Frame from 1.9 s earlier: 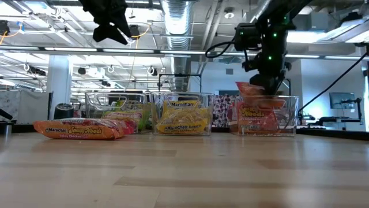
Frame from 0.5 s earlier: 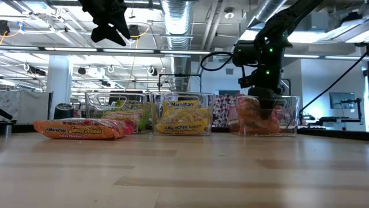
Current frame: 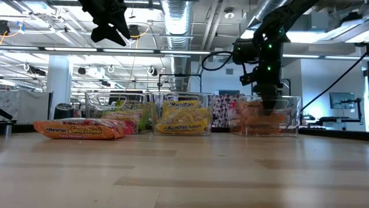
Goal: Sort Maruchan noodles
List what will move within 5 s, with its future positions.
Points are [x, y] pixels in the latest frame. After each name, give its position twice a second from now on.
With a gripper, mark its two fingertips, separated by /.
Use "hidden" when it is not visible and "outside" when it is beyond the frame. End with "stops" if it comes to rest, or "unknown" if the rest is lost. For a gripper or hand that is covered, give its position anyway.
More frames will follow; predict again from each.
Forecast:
robot's left gripper: [126, 44]/[129, 38] [124, 45]/[128, 39] [124, 45]/[128, 39] [123, 41]/[126, 34] [125, 26]/[127, 20] [124, 14]/[124, 6] [120, 14]/[119, 5] [115, 12]/[113, 2] [115, 10]/[112, 0] [115, 13]/[113, 4] [115, 15]/[113, 7]
robot's right gripper: [265, 116]/[267, 113] [261, 111]/[264, 109] [269, 116]/[272, 114] [264, 100]/[268, 99] [259, 78]/[264, 78] [269, 57]/[275, 60] [318, 26]/[321, 38] outside outside outside outside

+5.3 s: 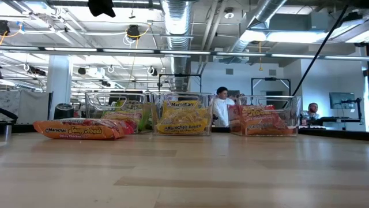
green and pink Maruchan noodle packet: hidden [359, 82] [258, 86] [199, 64] [182, 52] [172, 48] [163, 41] [156, 37] [152, 40] [142, 47] [132, 54]
robot's left gripper: [115, 15]/[113, 7] [115, 15]/[113, 7] [115, 16]/[114, 8] [115, 21]/[116, 13] [130, 37]/[137, 29] [141, 41]/[150, 32] [146, 37]/[156, 27] [150, 39]/[157, 29] [152, 37]/[154, 35] [153, 37]/[153, 37] [143, 44]/[143, 44]
robot's right gripper: outside outside [258, 82]/[258, 82] [203, 63]/[203, 62] [190, 55]/[190, 54] [182, 52]/[181, 52] [168, 44]/[168, 44] [166, 41]/[165, 41] [166, 43]/[165, 40] [173, 45]/[171, 41] [202, 44]/[201, 41]

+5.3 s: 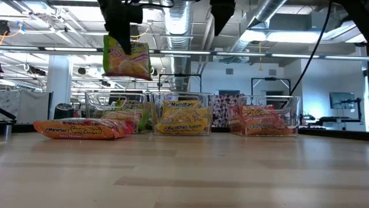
green and pink Maruchan noodle packet: [126, 58] [119, 69] [119, 84] [120, 97] [120, 106] [119, 111] stops
robot's left gripper: [129, 53]/[129, 53] [126, 63]/[126, 63] [123, 80]/[123, 80] [126, 90]/[126, 90] [125, 100]/[125, 100] [125, 101]/[124, 99] [116, 101]/[115, 98] [118, 94]/[117, 93] [127, 69]/[128, 66] [128, 30]/[129, 23] outside

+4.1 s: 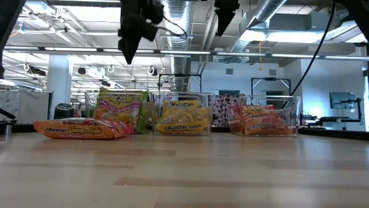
robot's left gripper: [129, 63]/[131, 59] [124, 22]/[124, 14] outside outside [49, 22]/[45, 11] [58, 50]/[51, 42] [72, 58]/[62, 53] [76, 70]/[63, 63] [99, 88]/[91, 82] [98, 108]/[90, 104] [91, 127]/[82, 127]
robot's right gripper: [219, 37]/[219, 36] [218, 37]/[219, 36] [217, 37]/[219, 37] [215, 27]/[216, 28] outside/[224, 3] outside outside stops

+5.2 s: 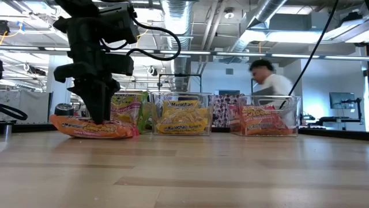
orange Maruchan noodle packet: [94, 127] [98, 127] [97, 127] [101, 95] [106, 62] [112, 43] [115, 35] [117, 33] [123, 31] [127, 38] [127, 36]
robot's left gripper: [92, 130]/[84, 131] [92, 130]/[87, 131] [89, 130]/[87, 129] [100, 108]/[100, 108] [111, 50]/[111, 50] [112, 23]/[112, 23] [114, 24]/[114, 24] [115, 23]/[115, 23] [123, 17]/[123, 17] [129, 29]/[129, 29] [127, 26]/[127, 25]
robot's right gripper: outside outside outside outside/[223, 2] outside/[208, 8] outside/[181, 15] [152, 19]/[166, 36] [138, 18]/[152, 36] [138, 18]/[151, 35] [143, 21]/[146, 26] [143, 20]/[145, 23]

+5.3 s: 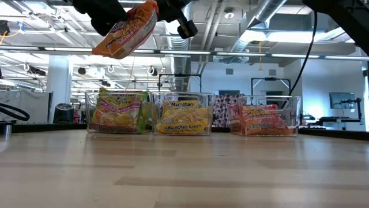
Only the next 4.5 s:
orange Maruchan noodle packet: [127, 32] [129, 35] [131, 39] [155, 53] [189, 51] [214, 52] [239, 52] [258, 80] [259, 92] [262, 106]
robot's left gripper: [130, 20]/[130, 19] [131, 24]/[131, 23] [131, 22]/[129, 14] outside outside outside outside [146, 6]/outside [146, 6]/outside [145, 10]/[147, 3]
robot's right gripper: [142, 18]/[144, 21] [142, 18]/[144, 21] [142, 18]/[144, 21] [158, 28]/[160, 31] [189, 28]/[190, 31] [217, 26]/[218, 27] [237, 36]/[238, 37] [257, 62]/[258, 63] [259, 73]/[259, 74] [261, 90]/[261, 91]

